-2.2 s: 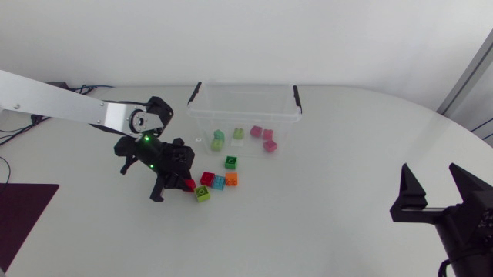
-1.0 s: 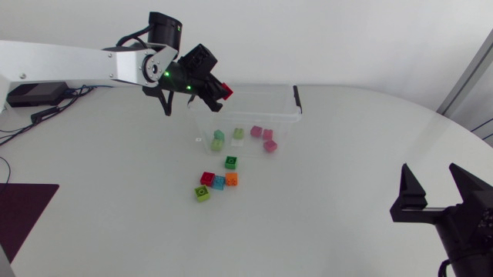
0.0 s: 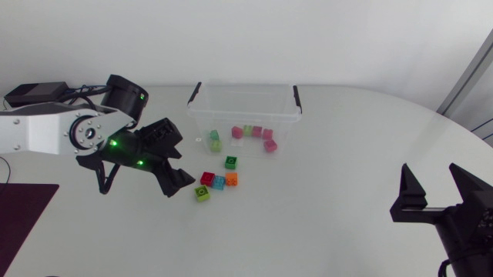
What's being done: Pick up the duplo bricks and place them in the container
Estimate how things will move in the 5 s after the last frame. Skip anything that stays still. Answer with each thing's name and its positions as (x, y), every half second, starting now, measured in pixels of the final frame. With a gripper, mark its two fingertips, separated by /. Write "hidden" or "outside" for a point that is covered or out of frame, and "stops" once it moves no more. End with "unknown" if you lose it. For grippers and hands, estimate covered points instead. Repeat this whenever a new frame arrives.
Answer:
lime green duplo brick: (202, 193) (201, 191) (200, 189) (199, 187) (216, 90) (226, 90) (223, 128) stops
red duplo brick: (207, 178) (207, 178) (207, 178) (207, 178) (207, 178) (207, 178) (207, 178) (207, 178) (206, 180) (205, 182) (204, 164)
robot's left gripper: (181, 160)/(194, 186) (193, 181)/(205, 208) (196, 188)/(205, 209) (194, 187)/(198, 198) (212, 95)/(219, 103) (220, 94)/(231, 102) (186, 81)/(204, 108) (188, 154)/(187, 184) (202, 171)/(196, 198) (214, 175)/(207, 199) (203, 182)/(200, 191)

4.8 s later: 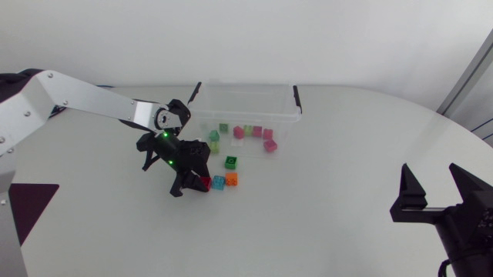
red duplo brick: (204, 183) (204, 136) (219, 94) (225, 132) (226, 144) stops
blue duplo brick: (219, 182) (219, 182) (219, 182) (219, 182) (219, 182) (220, 178) (221, 170) (226, 135) (232, 100) (234, 89) (229, 114)
robot's left gripper: (210, 184)/(206, 195) (203, 146)/(201, 156) (220, 83)/(225, 91) (216, 71)/(233, 92) (208, 163)/(207, 193) (220, 171)/(216, 198) (222, 171)/(218, 195) (214, 191)/(211, 202) (225, 125)/(225, 137) (229, 95)/(235, 102) (220, 76)/(240, 98)

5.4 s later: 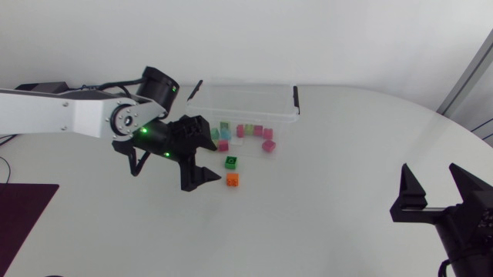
orange duplo brick: (233, 179) (233, 179) (233, 182) (234, 180) (237, 164) (240, 147) (242, 137) stops
robot's left gripper: (217, 153)/(220, 184) (231, 171)/(231, 198) (232, 181)/(231, 199) (226, 183)/(225, 191) (234, 90)/(238, 97) (252, 82)/(266, 94) (204, 93)/(230, 107) (203, 147)/(228, 164) (211, 161)/(235, 176) (211, 160)/(238, 168) (214, 163)/(236, 168)

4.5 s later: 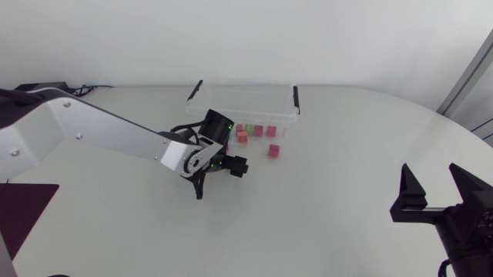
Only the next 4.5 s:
robot's left gripper: (211, 160)/(238, 168) (214, 163)/(236, 168) (222, 168)/(232, 170) (212, 112)/(225, 113) (231, 86)/(243, 87) (214, 75)/(244, 83) (118, 62)/(157, 71) (35, 84)/(87, 90) (11, 125)/(66, 129) (50, 159)/(95, 163)
robot's right gripper: (397, 168)/(446, 168) (397, 168)/(446, 168) (397, 168)/(446, 168) (397, 168)/(446, 168) (397, 168)/(446, 168) (397, 168)/(446, 168) (397, 168)/(446, 168) (397, 168)/(446, 168) (411, 169)/(461, 172) (394, 170)/(440, 170)

